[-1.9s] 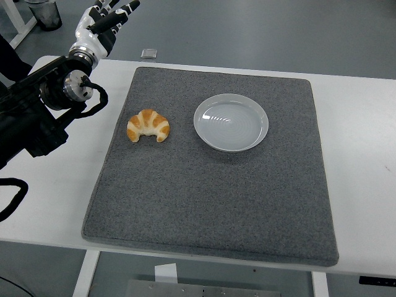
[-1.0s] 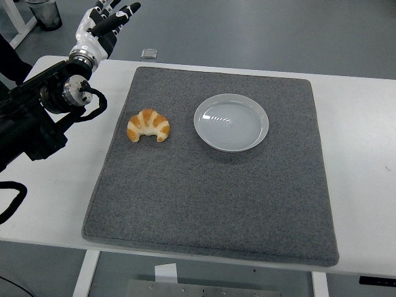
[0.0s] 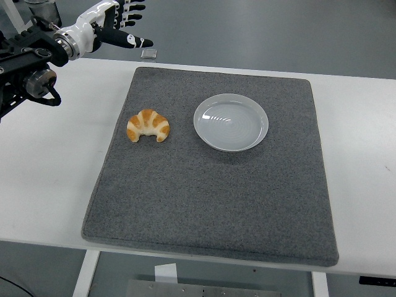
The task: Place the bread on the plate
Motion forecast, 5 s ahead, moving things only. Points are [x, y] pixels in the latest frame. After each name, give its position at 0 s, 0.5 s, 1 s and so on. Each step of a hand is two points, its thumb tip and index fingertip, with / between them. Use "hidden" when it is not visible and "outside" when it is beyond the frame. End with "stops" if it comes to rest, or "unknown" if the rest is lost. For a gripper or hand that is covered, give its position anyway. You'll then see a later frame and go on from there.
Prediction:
croissant: [148, 125] [148, 125] [148, 125] [148, 125] [148, 125] [148, 125] [148, 125] [147, 126] [149, 123] [153, 113] [165, 67]
black and white robot hand: [152, 44]/[144, 0] [136, 100]/[159, 56] [134, 119]/[163, 81] [132, 136]/[157, 99] [145, 142]/[168, 109] [151, 141]/[172, 111] [154, 141]/[172, 116] [154, 138]/[170, 123] [155, 133]/[170, 123] [161, 122]/[175, 112] [174, 78]/[190, 66]

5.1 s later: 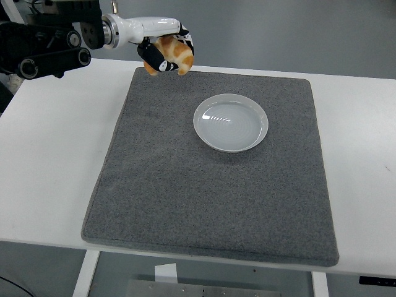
croissant: [168, 55] [196, 44] [234, 73] [234, 86] [221, 101] [216, 113] [215, 116] [214, 121] [215, 121] [217, 122] [218, 119]
black and white robot hand: [178, 67]/[194, 54] [204, 56]/[223, 45] [241, 84]/[260, 74] [241, 96]/[258, 87] [227, 109]/[243, 99] [222, 120]/[237, 111] [221, 124]/[236, 114] [220, 128]/[235, 119] [221, 128]/[237, 119] [224, 135]/[254, 102] [244, 117]/[273, 74]

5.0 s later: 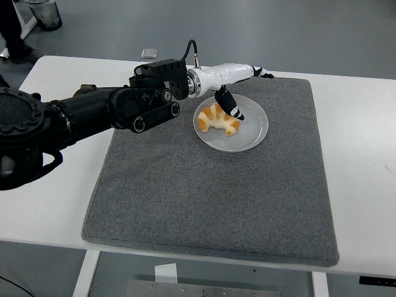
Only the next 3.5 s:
croissant: [218, 119] [218, 119] [218, 119] [218, 119] [218, 119] [185, 117] [145, 130] [137, 134]
black and white robot hand: [243, 119]/[273, 77] [252, 74]/[258, 23] [213, 21]/[191, 0] [154, 20]/[133, 4] [120, 16]/[100, 5] [114, 16]/[94, 7] stops
human hand on the left: outside outside outside [179, 5]/[178, 14] [207, 52]/[202, 62] [198, 98]/[184, 112] [158, 115]/[146, 133] [200, 90]/[201, 97]
human hand on the right: outside outside outside outside [289, 25]/[287, 32] [314, 39]/[313, 46] [326, 54]/[325, 60] [320, 48]/[319, 53]

